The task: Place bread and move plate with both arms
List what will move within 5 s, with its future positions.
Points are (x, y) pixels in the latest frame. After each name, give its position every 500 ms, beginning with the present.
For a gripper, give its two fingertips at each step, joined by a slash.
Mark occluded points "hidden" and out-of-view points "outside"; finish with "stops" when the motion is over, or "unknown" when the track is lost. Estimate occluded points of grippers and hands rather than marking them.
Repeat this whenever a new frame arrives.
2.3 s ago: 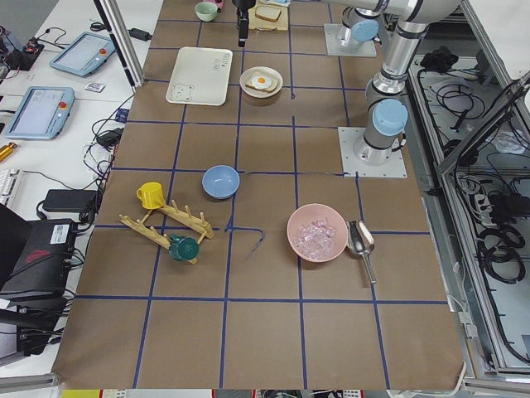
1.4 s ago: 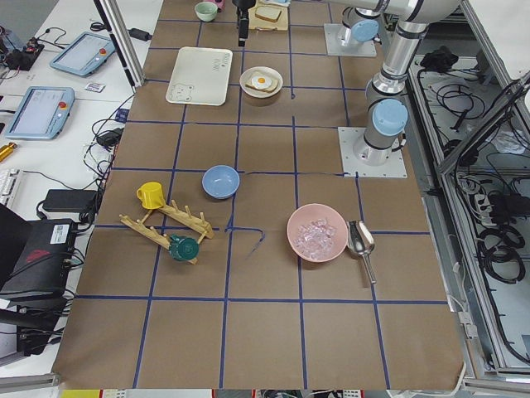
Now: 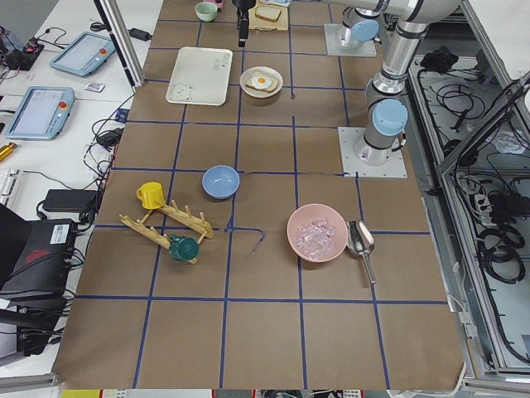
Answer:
robot's right gripper: outside outside outside outside (258, 8)/outside (258, 12)/(261, 5) (257, 15)/(260, 8) (258, 15)/(260, 10) (260, 13)/(260, 13) (259, 7)/(259, 7) (254, 1)/(254, 1)

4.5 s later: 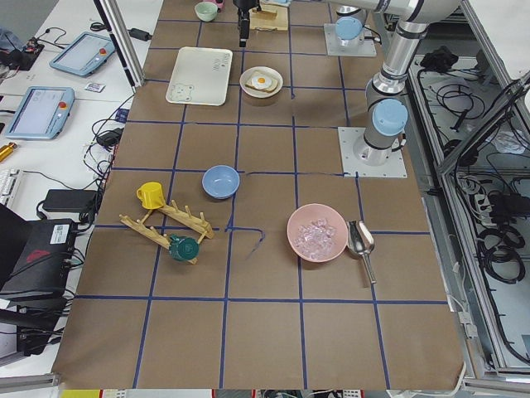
plain bread slice: (266, 12) (262, 9) (259, 6) (264, 26) (269, 47) (270, 61) (266, 67) (262, 73) (260, 76) stops
robot's right gripper: (259, 7)/(259, 7) (254, 1)/(254, 1) outside (253, 16)/(253, 16) (264, 40)/(264, 40) (266, 54)/(266, 54) (262, 61)/(263, 61) (251, 67)/(251, 67) (245, 68)/(252, 61) (244, 47)/(250, 33) (244, 24)/(246, 11)

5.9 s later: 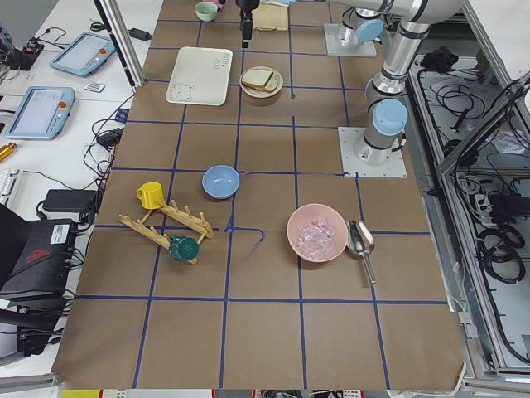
robot's left gripper: (245, 49)/(243, 32) (245, 49)/(243, 32) (245, 49)/(243, 33) (245, 50)/(243, 33) (245, 52)/(243, 35) (247, 75)/(245, 58) (256, 98)/(254, 81) (265, 102)/(263, 86) (264, 105)/(262, 90) (264, 105)/(262, 95) (263, 101)/(262, 100)
robot's right gripper: (249, 8)/outside outside outside outside outside outside outside stops

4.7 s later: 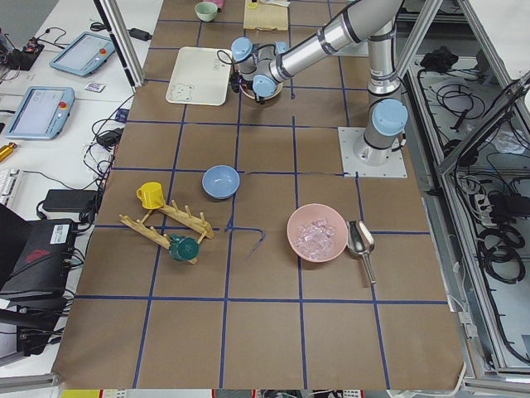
plain bread slice: (258, 79) (256, 79) (244, 77) (227, 73) (209, 70) (203, 71) (197, 72) stops
round cream plate: (261, 82) (260, 82) (249, 80) (231, 76) (213, 73) (207, 74) (201, 75) stops
robot's left gripper: (263, 104)/(263, 97) (262, 101)/(262, 100) (256, 92)/(256, 91) (237, 82)/(236, 81) (213, 86)/(213, 85) (202, 90)/(201, 89) (203, 95)/(202, 87) (209, 85)/(207, 67) (235, 71)/(234, 53) (255, 59)/(254, 41) (256, 54)/(255, 38)

